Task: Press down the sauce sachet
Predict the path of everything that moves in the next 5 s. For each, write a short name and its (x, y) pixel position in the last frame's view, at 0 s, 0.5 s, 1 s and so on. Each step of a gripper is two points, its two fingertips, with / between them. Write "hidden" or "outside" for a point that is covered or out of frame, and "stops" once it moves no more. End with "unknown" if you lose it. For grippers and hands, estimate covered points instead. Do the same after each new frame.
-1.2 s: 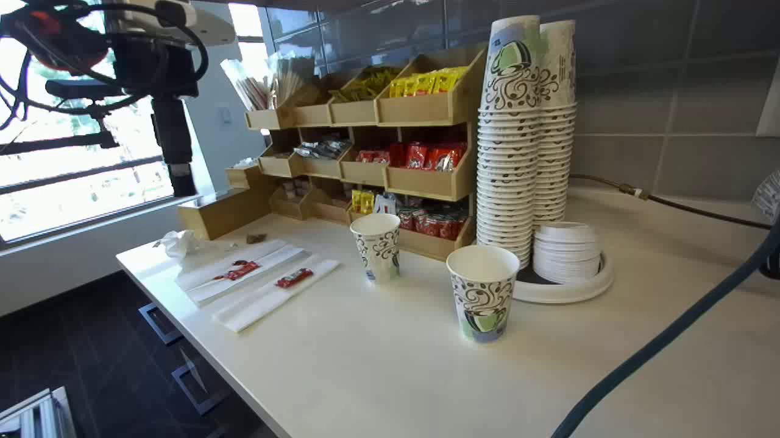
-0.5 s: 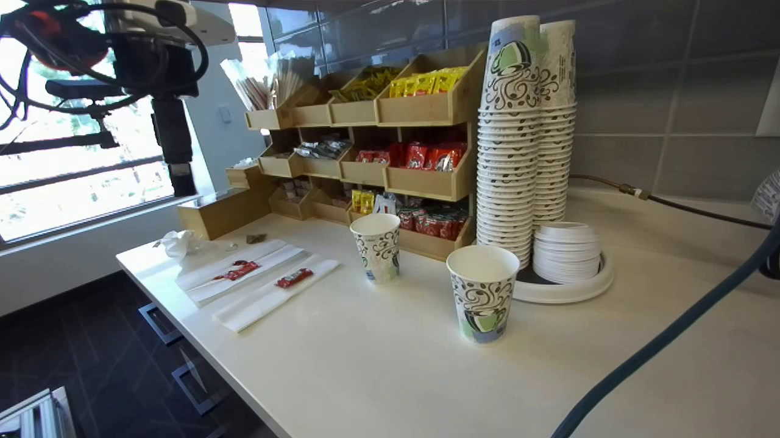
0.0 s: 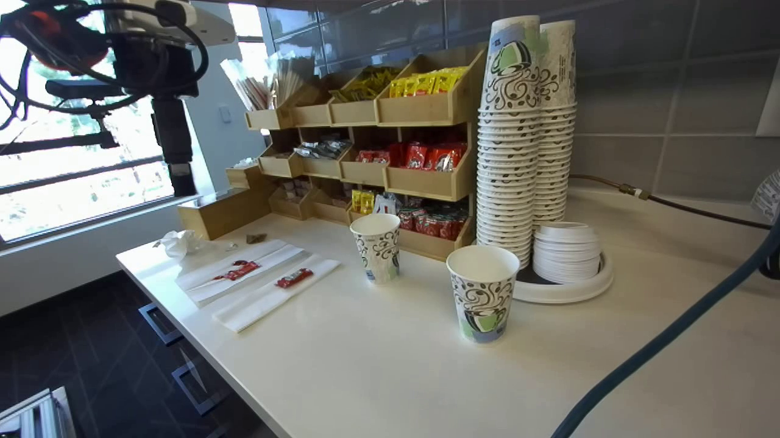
gripper: (186, 195)/(183, 188) (225, 200)/(209, 193) (265, 208)/(237, 203) (267, 213)/(238, 207) (271, 227)/(243, 220) (285, 242)/(258, 234) (289, 255)/(276, 251) (289, 263)/(289, 263) (293, 269)/(293, 269) (295, 273)/(295, 273) (296, 276)/(296, 276)

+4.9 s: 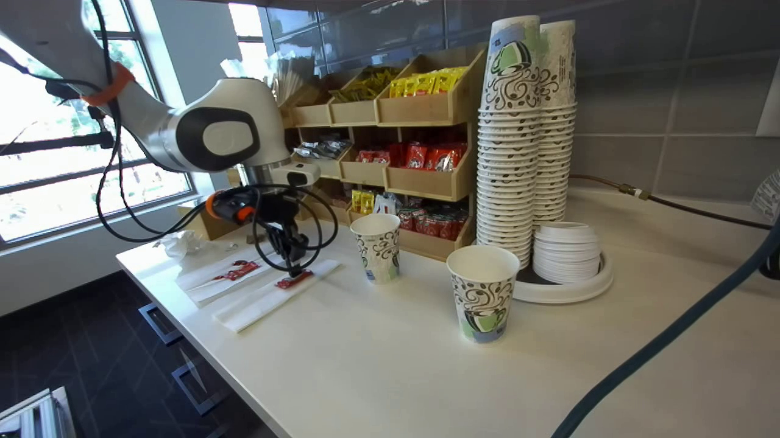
gripper: (296, 276)/(296, 275) (297, 277)/(297, 277) (297, 278)/(297, 278) (300, 277)/(299, 277) (306, 269)/(306, 269) (309, 264)/(309, 263) (313, 262)/(313, 262) (317, 258)/(307, 254) (304, 236)/(279, 231) (277, 219)/(249, 213) (270, 216)/(242, 210)

